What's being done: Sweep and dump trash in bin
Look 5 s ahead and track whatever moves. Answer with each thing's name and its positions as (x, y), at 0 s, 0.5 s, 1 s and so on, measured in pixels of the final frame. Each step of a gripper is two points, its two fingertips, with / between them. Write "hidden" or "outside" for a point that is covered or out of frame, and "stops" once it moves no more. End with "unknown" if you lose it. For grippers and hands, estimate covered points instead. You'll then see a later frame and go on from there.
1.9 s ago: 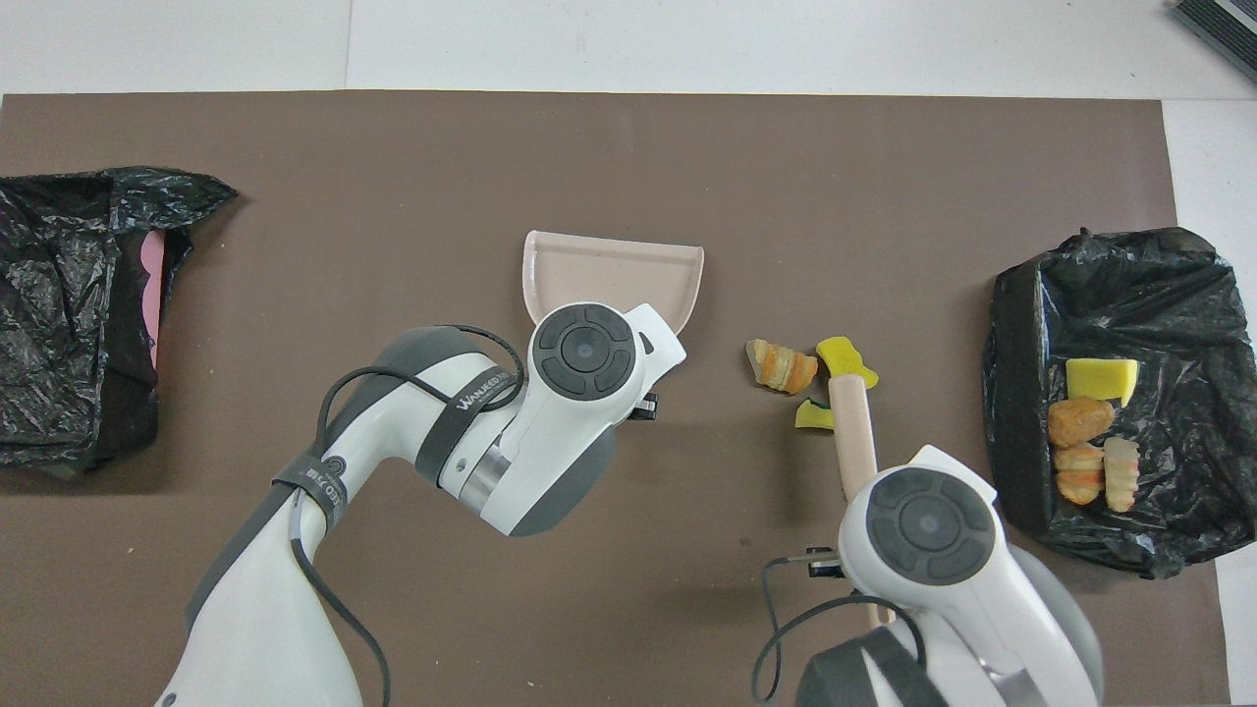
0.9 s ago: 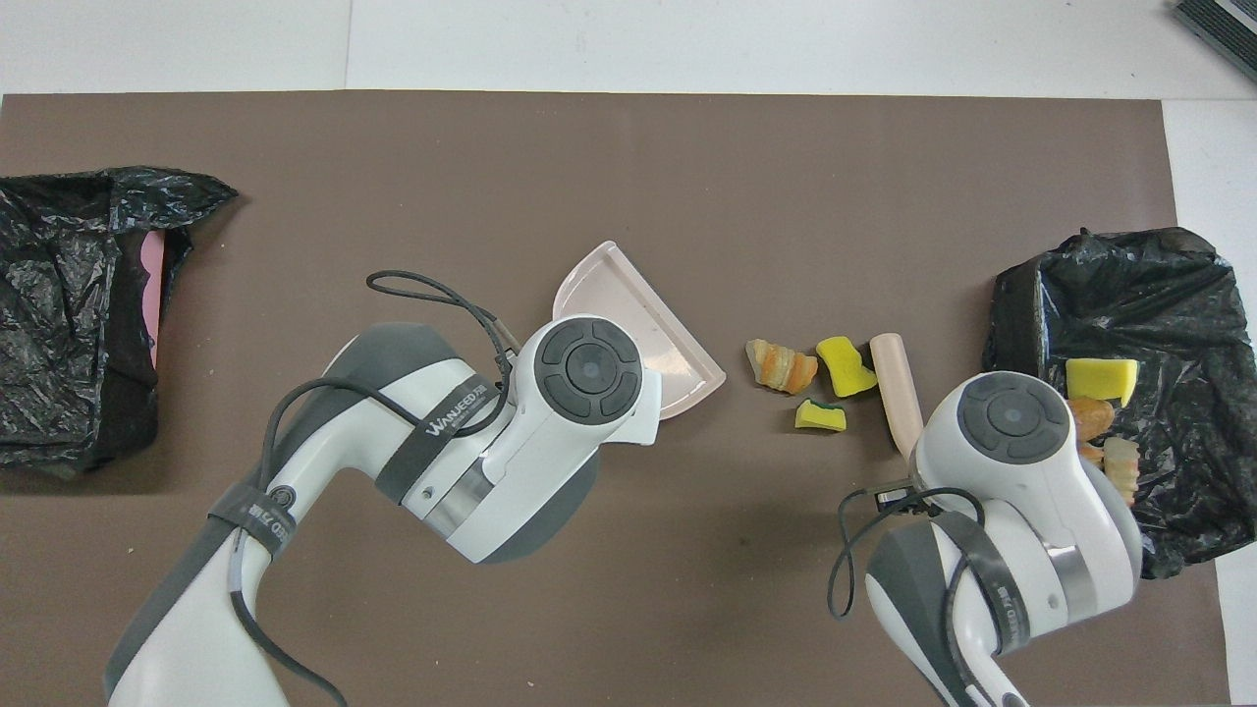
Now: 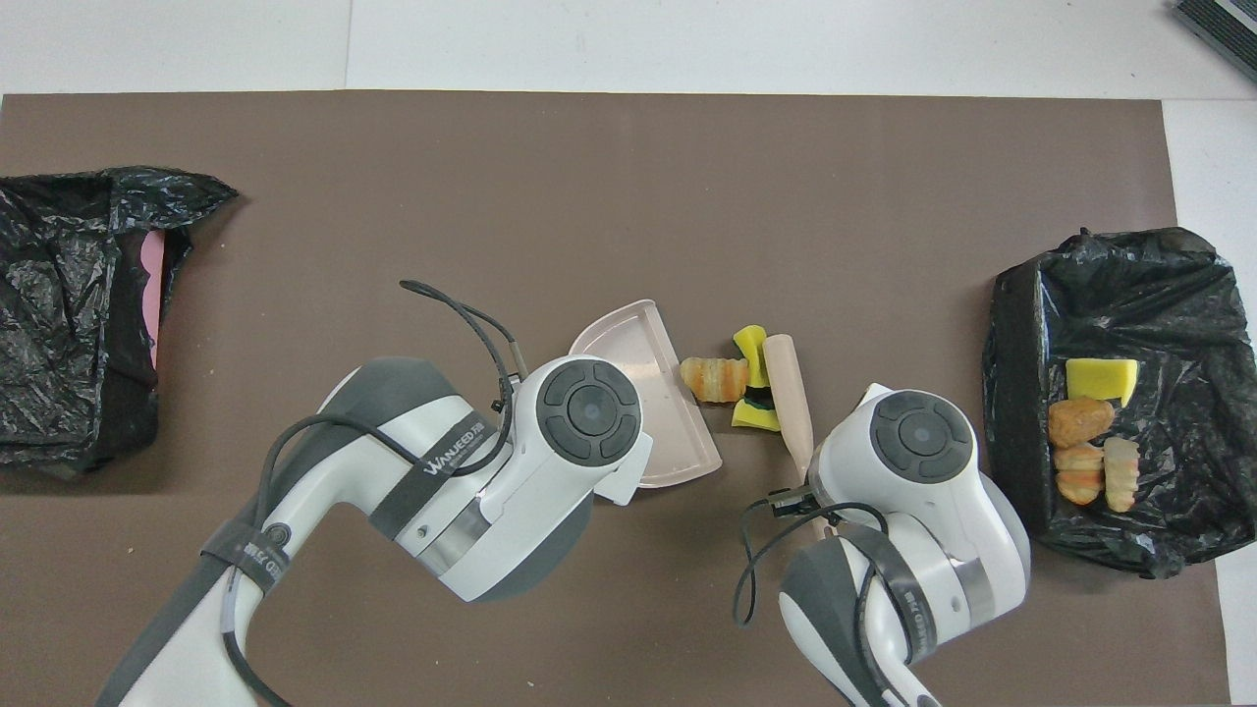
beige dustpan: (615, 412) (615, 412) (601, 407) (554, 381) (411, 336) (239, 327) (94, 322) (5, 323) hidden hidden hidden
beige hand brush: (803, 450) (707, 463) (733, 497) (745, 539) (684, 586) (657, 614) (656, 624) (656, 623) (654, 611) stops
croissant piece: (713, 379) (631, 381) (620, 381) (579, 363) (436, 327) (269, 320) (113, 319) (12, 318) (2, 340) (15, 374) (16, 375)
large yellow-green sponge piece: (752, 355) (644, 401) (617, 401) (556, 380) (398, 335) (221, 330) (82, 337) (2, 342) hidden (77, 348) (77, 348)
small yellow sponge piece: (756, 412) (660, 454) (635, 452) (582, 430) (434, 393) (266, 390) (117, 387) (24, 383) hidden (6, 424) (4, 424)
robot's left gripper: (527, 454)/(518, 428) (528, 455)/(519, 430) (527, 454)/(518, 429) (461, 415)/(454, 388) (279, 358)/(275, 327) (68, 359)/(66, 327) outside outside outside outside outside
robot's right gripper: (826, 499)/(807, 503) (724, 521)/(705, 525) (768, 546)/(747, 551) (770, 614)/(747, 615) (691, 657)/(668, 657) (668, 677)/(647, 677) (669, 685)/(648, 685) (674, 687)/(654, 688) (671, 680)/(650, 681) (696, 657)/(625, 659) (751, 530)/(672, 520)

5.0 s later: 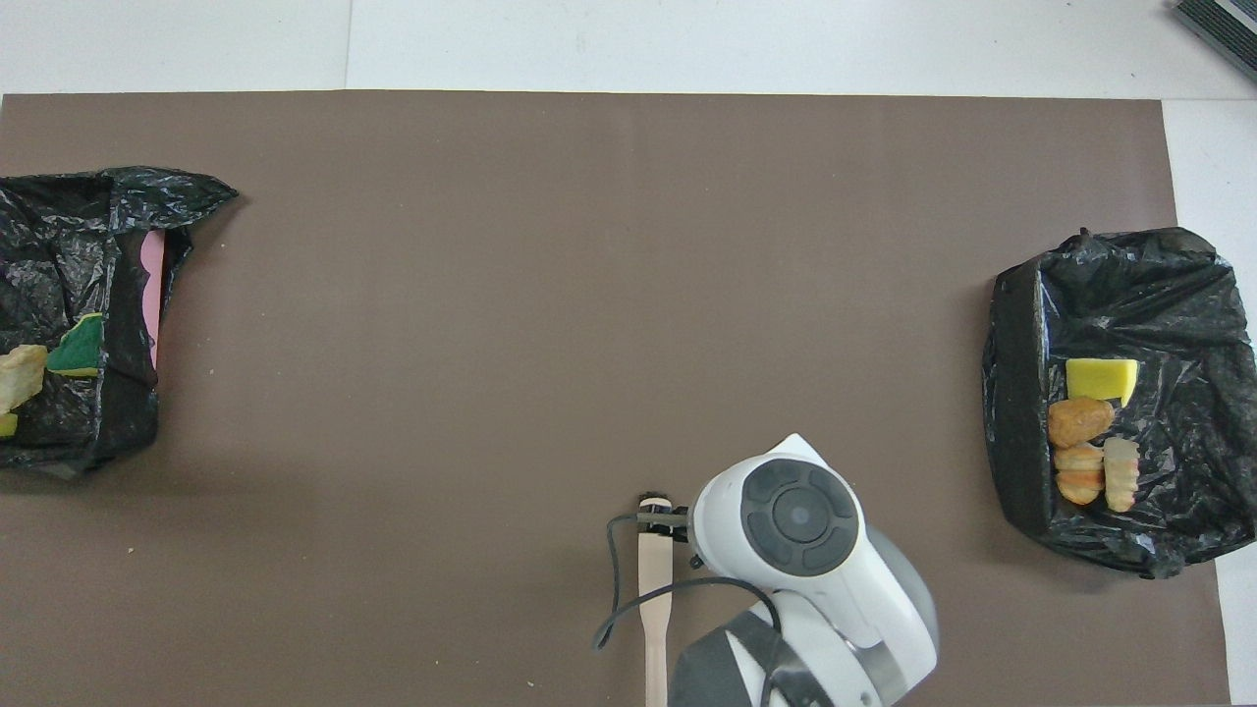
beige dustpan: hidden (4, 318) (170, 310) (344, 301) (474, 292) (571, 278) (605, 270) stops
robot's left gripper: outside outside outside (286, 384)/(260, 369) (471, 383)/(445, 377) (574, 361)/(547, 360) (628, 349)/(600, 350) (631, 335)/(563, 340) (464, 307)/(377, 307) (229, 306)/(124, 295) (62, 351)/outside
robot's right gripper: (744, 539)/(666, 529) (824, 434)/(742, 420) (868, 383)/(780, 364) (1025, 337)/(925, 316) (1203, 332)/(1087, 318) outside/(1196, 341) outside/(1176, 340) outside/(1162, 381) outside/(1166, 378) stops

